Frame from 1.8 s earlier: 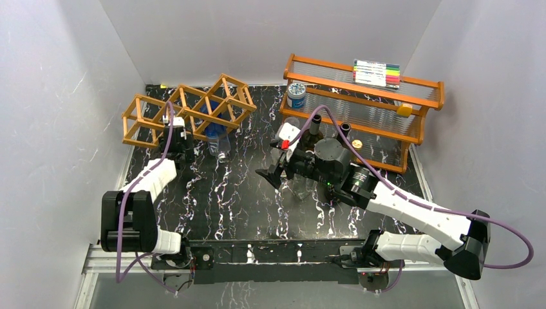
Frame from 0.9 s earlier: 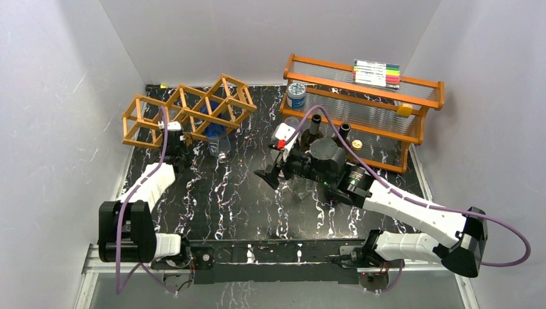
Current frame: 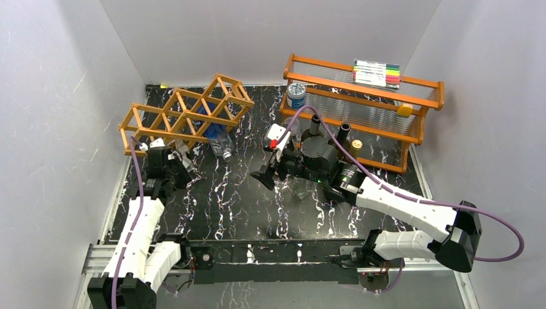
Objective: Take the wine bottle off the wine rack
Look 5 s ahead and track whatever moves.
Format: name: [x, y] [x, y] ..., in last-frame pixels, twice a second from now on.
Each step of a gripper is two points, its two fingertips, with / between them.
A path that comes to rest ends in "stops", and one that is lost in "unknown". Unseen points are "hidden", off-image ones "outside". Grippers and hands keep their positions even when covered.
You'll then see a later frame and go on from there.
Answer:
clear square bottle with gold cap: [182, 151] [186, 156] [190, 162] [199, 178] [205, 195] hidden hidden [232, 206] [243, 202] [265, 194] [275, 193]
robot's left gripper: [184, 179]/[189, 176] [188, 180]/[192, 176] [195, 188]/[199, 184] [200, 198]/[204, 194] [200, 202]/[205, 199] [202, 209]/[207, 207] [205, 212]/[210, 211] [203, 211]/[210, 210] [194, 194]/[217, 192] [184, 177]/[209, 173] [188, 178]/[212, 173]
robot's right gripper: [250, 173]/[264, 148] [249, 174]/[263, 149] [248, 175]/[261, 150] [244, 175]/[255, 149] [228, 189]/[233, 162] [208, 213]/[207, 186] [197, 219]/[196, 194] [196, 218]/[196, 194] [209, 216]/[212, 192] [235, 193]/[248, 174] [253, 180]/[271, 168]

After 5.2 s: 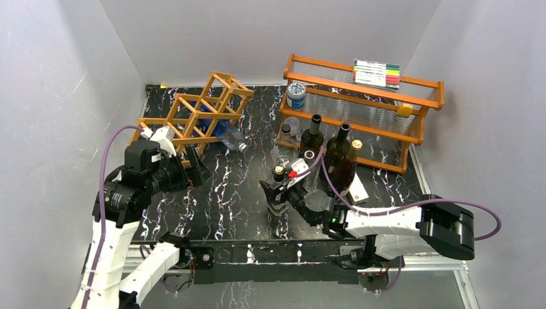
wooden lattice wine rack: [191, 120] [191, 120] [191, 120] [191, 120] [191, 120] [190, 120] [189, 122] [187, 124] [187, 123] [183, 120] [181, 114]
blue glass bottle: [222, 130] [222, 130] [222, 130] [222, 130] [222, 130] [222, 130] [220, 133] [218, 136] [218, 136] [211, 136] [206, 133]
robot's left gripper: [189, 179]/[212, 174] [191, 182]/[214, 176] [198, 177]/[220, 171] [212, 156]/[233, 149] [219, 147]/[239, 135] [220, 138]/[236, 122] [210, 143]/[229, 130] [203, 136]/[226, 129] [189, 141]/[212, 136] [175, 128]/[196, 123] [184, 152]/[205, 147]
robot's right gripper: [260, 180]/[280, 168] [261, 188]/[281, 168] [260, 179]/[279, 155] [259, 157]/[281, 131] [276, 156]/[300, 131] [281, 157]/[305, 132] [282, 158]/[307, 133] [280, 159]/[305, 134] [279, 160]/[303, 135] stops

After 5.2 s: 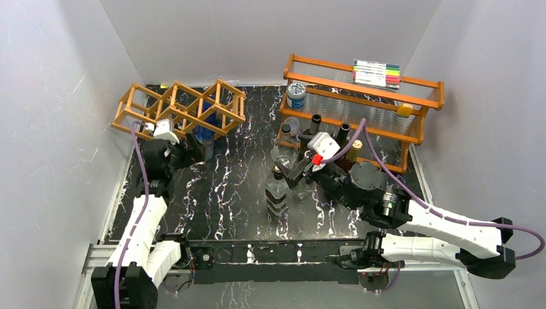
wooden lattice wine rack: [180, 112] [180, 112] [180, 112] [180, 112] [182, 114] [186, 115] [185, 117] [185, 122] stops
blue glass bottle: [205, 131] [205, 131] [205, 132] [205, 136] [205, 148] [210, 155] [207, 159] [203, 166] [198, 174] [196, 178] [196, 185]
robot's left gripper: [183, 151]/[205, 146] [196, 157]/[210, 147] [200, 149]/[209, 142] [202, 151]/[209, 146] [203, 165]/[209, 160] [206, 174]/[212, 168] [207, 175]/[212, 168] [199, 179]/[205, 170] [194, 189]/[202, 178] [186, 193]/[194, 180] [189, 195]/[197, 181]
robot's right gripper: [275, 161]/[299, 136] [279, 161]/[302, 137] [277, 162]/[300, 138] [276, 163]/[299, 138] [272, 165]/[294, 140] [268, 163]/[290, 137] [262, 161]/[284, 135] [260, 158]/[282, 132] [253, 158]/[274, 131] [238, 160]/[255, 131] [219, 173]/[229, 141]

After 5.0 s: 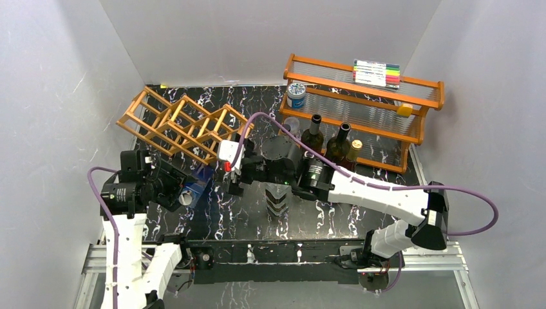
blue glass bottle: [196, 185] [197, 188] [199, 190] [200, 192] [201, 193] [209, 194] [217, 189] stops
robot's left gripper: [190, 195]/[197, 180] [192, 194]/[196, 177] [192, 194]/[196, 177] [193, 193]/[196, 176] [191, 197]/[196, 169] [168, 183]/[178, 156] [137, 181]/[153, 155] [135, 176]/[155, 152] [140, 125]/[170, 116] [142, 76]/[178, 74] [134, 70]/[171, 70]
robot's right gripper: [215, 183]/[222, 151] [199, 209]/[202, 177] [193, 203]/[199, 175] [192, 197]/[199, 173] [196, 199]/[203, 179] [204, 199]/[213, 179] [208, 194]/[220, 177] [208, 196]/[223, 173] [198, 161]/[218, 135] [319, 68]/[351, 63] [369, 79]/[407, 77]

